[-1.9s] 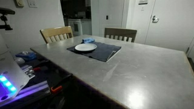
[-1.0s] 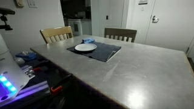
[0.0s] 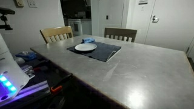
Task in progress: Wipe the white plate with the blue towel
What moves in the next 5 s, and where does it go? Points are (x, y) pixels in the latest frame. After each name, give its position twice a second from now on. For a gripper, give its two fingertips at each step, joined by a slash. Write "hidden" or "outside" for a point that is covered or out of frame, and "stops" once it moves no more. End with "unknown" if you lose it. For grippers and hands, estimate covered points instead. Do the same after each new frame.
gripper: outside/(89, 4) (98, 3)/(88, 7) (98, 10)/(88, 12) (98, 15)/(89, 16) (97, 16)/(88, 17) (95, 21)/(86, 22) (93, 27)/(85, 27) (90, 33)/(83, 33) (90, 34)/(83, 34) (90, 38)/(83, 37) (89, 40)/(82, 38)

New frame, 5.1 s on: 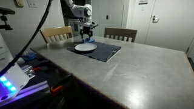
blue towel: (88, 41) (88, 41) (88, 41) (88, 41) (87, 40) (86, 40) (84, 40) (83, 41) (82, 43) (83, 44) (84, 45)
gripper: (89, 40)/(82, 39) (89, 41)/(83, 40) (88, 41)/(86, 41) (88, 41)/(87, 41) (86, 41)/(86, 41) (86, 40)/(85, 40) (84, 39)/(83, 38) (82, 40)/(81, 40) (81, 41)/(81, 41) (83, 43)/(82, 43) (84, 44)/(83, 43)

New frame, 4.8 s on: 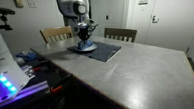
blue towel: (85, 45) (84, 45) (82, 46) (79, 46) (78, 46) (77, 46) (77, 47) (79, 47) (83, 47) (89, 46) (90, 46)
gripper: (85, 44)/(84, 43) (84, 43)/(83, 43) (82, 45)/(81, 45) (79, 47)/(78, 46) (78, 47)/(77, 46) (77, 47)/(77, 47) (78, 49)/(77, 49) (80, 49)/(79, 49) (84, 50)/(84, 50) (90, 48)/(89, 48) (91, 47)/(91, 47)

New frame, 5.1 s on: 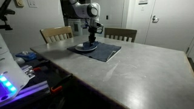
blue towel: (90, 45) (89, 45) (86, 44) (82, 45) (80, 46) (80, 47) (84, 46) (87, 46) (87, 46) (83, 46) (80, 47)
gripper: (91, 47)/(91, 46) (90, 46)/(90, 45) (87, 44)/(86, 44) (82, 45)/(81, 45) (81, 46)/(80, 46) (81, 48)/(80, 48) (84, 48)/(83, 48) (88, 47)/(87, 47) (89, 45)/(88, 45) (84, 46)/(83, 45) (80, 48)/(79, 47)

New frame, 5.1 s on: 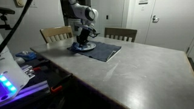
blue towel: (79, 47) (80, 47) (82, 47) (83, 46) (84, 45) (81, 45) (79, 45) (82, 42) (85, 40) (88, 37) (89, 36)
gripper: (79, 48)/(78, 48) (80, 49)/(80, 49) (83, 50)/(83, 49) (86, 48)/(85, 47) (85, 46)/(85, 46) (82, 46)/(81, 46) (78, 48)/(77, 48) (81, 48)/(80, 48) (86, 42)/(86, 41) (88, 35)/(88, 35) (88, 34)/(87, 34)

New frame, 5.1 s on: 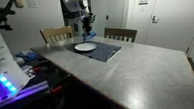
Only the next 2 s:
blue towel: (89, 36) (90, 38) (90, 40) stops
gripper: (89, 35)/(88, 35) (90, 37)/(89, 37) (89, 41)/(88, 41) (88, 42)/(88, 42) (89, 41)/(87, 41)

